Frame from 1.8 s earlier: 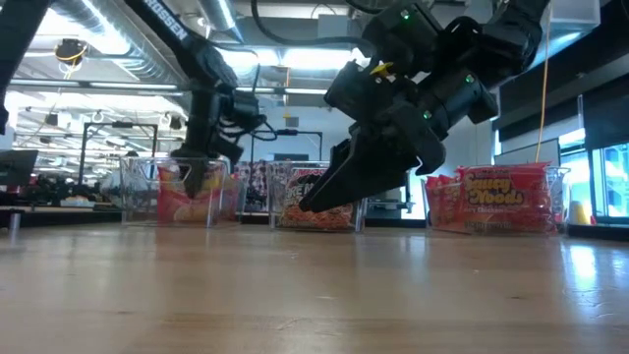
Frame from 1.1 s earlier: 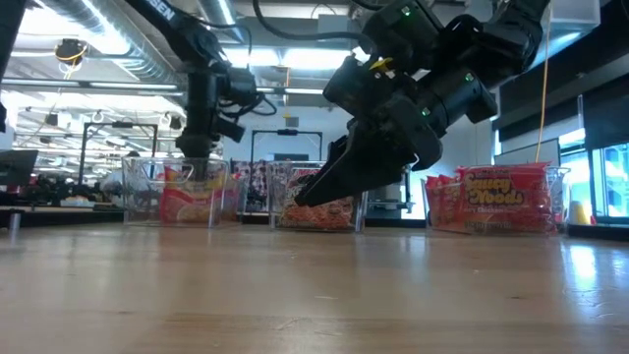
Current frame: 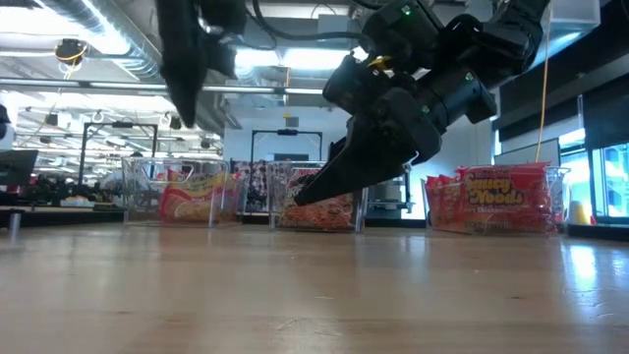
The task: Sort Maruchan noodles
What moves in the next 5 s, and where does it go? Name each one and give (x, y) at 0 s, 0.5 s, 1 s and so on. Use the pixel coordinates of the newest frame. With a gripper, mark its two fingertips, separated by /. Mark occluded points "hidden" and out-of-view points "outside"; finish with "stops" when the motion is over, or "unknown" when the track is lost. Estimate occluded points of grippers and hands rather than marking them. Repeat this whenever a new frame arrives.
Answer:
red and yellow Maruchan beef ramen packet: hidden hidden hidden hidden hidden (138, 199) (161, 204) (149, 210) (172, 200) (189, 215) (194, 220)
robot's left gripper: (192, 129)/(192, 128) (66, 91)/(61, 80) outside outside outside (167, 230)/(146, 232) (162, 148)/(138, 145) (115, 201)/(79, 209) (139, 208)/(110, 216) (154, 202)/(127, 209) (164, 198)/(139, 205)
robot's right gripper: (305, 196)/(299, 201) (307, 199)/(306, 210) (308, 200)/(312, 211) (306, 200)/(312, 208) (305, 187)/(312, 196) (319, 148)/(324, 163) (301, 129)/(310, 155) (262, 141)/(277, 190) (213, 153)/(237, 209) (205, 157)/(236, 220) (207, 190)/(241, 244)

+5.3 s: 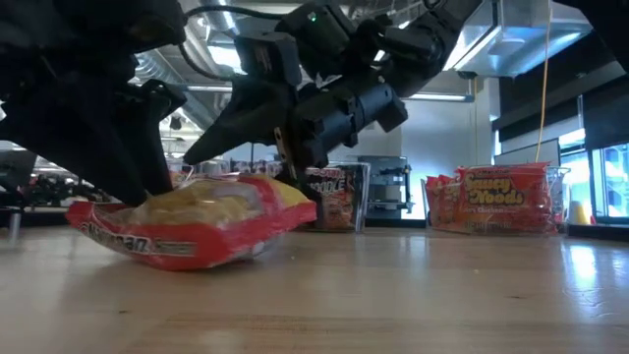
red and yellow Maruchan beef ramen packet: (195, 221) (197, 218) (209, 197) (254, 169) (284, 159) (287, 158) (286, 155) (284, 153) (282, 151) (281, 152) (294, 138)
robot's left gripper: (170, 197)/(147, 203) (174, 194)/(151, 200) (161, 159)/(138, 160) (165, 126)/(145, 121) (231, 109)/(226, 104) (244, 126)/(244, 121) (255, 138)/(255, 136) (254, 139)/(251, 137) (254, 137)/(253, 136) (252, 135)/(251, 134) (266, 120)/(265, 119)
robot's right gripper: (189, 154)/(217, 218) (199, 165)/(214, 209) (210, 170)/(211, 176) (263, 114)/(263, 114) (288, 115)/(288, 115) (289, 121)/(289, 121) (273, 111)/(273, 111) (263, 110)/(263, 110) (310, 102)/(310, 104) (392, 97)/(386, 104) (389, 91)/(386, 116)

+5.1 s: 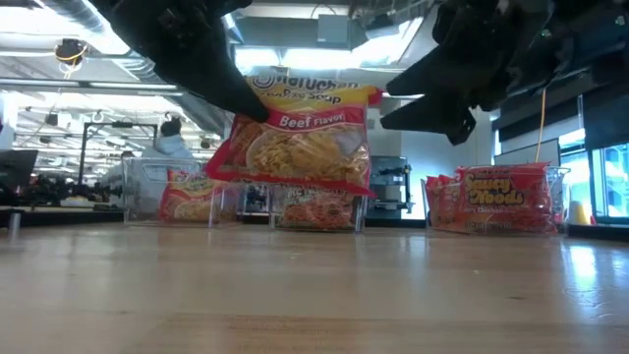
red and yellow Maruchan beef ramen packet: (298, 135) (307, 124) (305, 127) (303, 131) (303, 133) (304, 137) (304, 144) (303, 149) (298, 154) (286, 165) (278, 162)
robot's left gripper: (268, 119)/(267, 118) (282, 105)/(282, 103) (280, 103)/(280, 100) (291, 42)/(289, 22) (318, 53)/(319, 22) (326, 112)/(321, 88) (313, 148)/(312, 142) (313, 145)/(309, 138) (296, 161)/(291, 153) (277, 164)/(269, 156) (268, 161)/(263, 157)
robot's right gripper: (387, 91)/(384, 121) (336, 120)/(337, 148) (315, 136)/(318, 142) (315, 145)/(319, 148) (318, 151)/(321, 153) (317, 151)/(320, 154) (319, 157)/(322, 159) (318, 155)/(322, 158) (312, 151)/(315, 154) (286, 135)/(293, 140) (285, 129)/(295, 135)

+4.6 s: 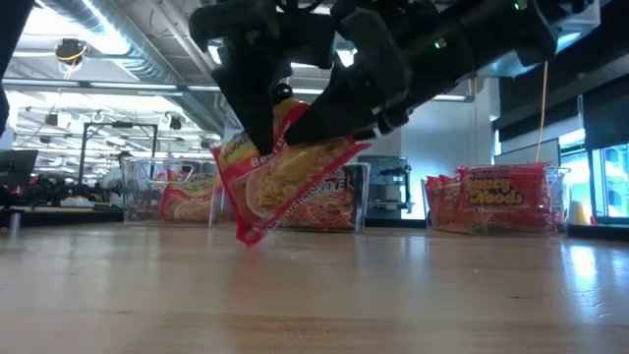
red and yellow Maruchan beef ramen packet: (283, 168) (276, 160) (248, 142) (206, 129) (190, 105) (196, 125) (190, 171) (182, 191) stops
robot's left gripper: (275, 164)/(268, 157) (265, 155)/(259, 150) (239, 129)/(235, 125) (190, 126)/(184, 128) (185, 91)/(183, 94) (196, 113)/(196, 116) (176, 162)/(176, 166) (180, 184)/(180, 187) (186, 182)/(186, 186) (192, 175)/(193, 182) (201, 132)/(205, 137)
robot's right gripper: (285, 134)/(295, 139) (289, 119)/(297, 126) (304, 104)/(313, 111) (324, 126)/(334, 126) (315, 161)/(326, 157) (312, 168)/(322, 163) (312, 168)/(322, 163) (312, 168)/(322, 163) (312, 167)/(322, 163) (312, 168)/(322, 163) (321, 155)/(325, 155)

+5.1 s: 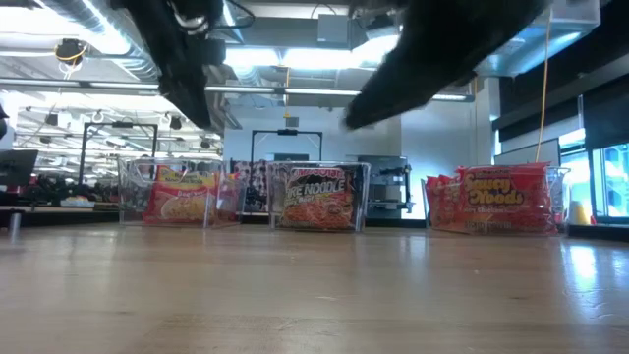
robot's left gripper: (203, 128)/(208, 127) (210, 128)/(203, 112) (213, 111)/(202, 94) (213, 111)/(203, 94) (217, 108)/(207, 92) (231, 109)/(222, 91) (272, 146)/(267, 133) (317, 175)/(313, 160) (319, 180)/(315, 168) (325, 184)/(324, 173) (361, 174)/(367, 164)
robot's right gripper: (347, 119)/(346, 127) outside outside outside outside (454, 221)/(454, 221) (371, 171)/(372, 171) outside (363, 198)/(363, 198) (485, 124)/(485, 124) (566, 197)/(566, 203)

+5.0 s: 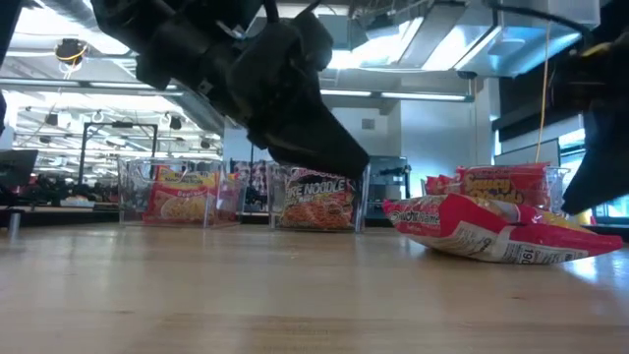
red and yellow Maruchan beef ramen packet: (494, 230) (495, 230) (494, 230) (483, 228) (463, 220) (445, 208) (388, 162) (383, 144) (374, 157) (359, 137) (351, 131)
robot's left gripper: (361, 174)/(367, 164) (366, 183)/(373, 175) (394, 241)/(404, 239) (393, 244)/(403, 242) (392, 245)/(402, 243) (341, 224)/(343, 222) (287, 140)/(281, 129) (311, 97)/(307, 76) (312, 115)/(311, 92) (316, 131)/(309, 101) (313, 135)/(307, 98)
robot's right gripper: (566, 197)/(566, 203) (528, 199)/(547, 240) (496, 209)/(518, 256) (451, 187)/(466, 239) (432, 188)/(442, 231) (432, 190)/(432, 201) (383, 145)/(381, 147) (378, 129)/(377, 129) (365, 139)/(364, 138) (357, 120)/(354, 119) (346, 109)/(344, 108)

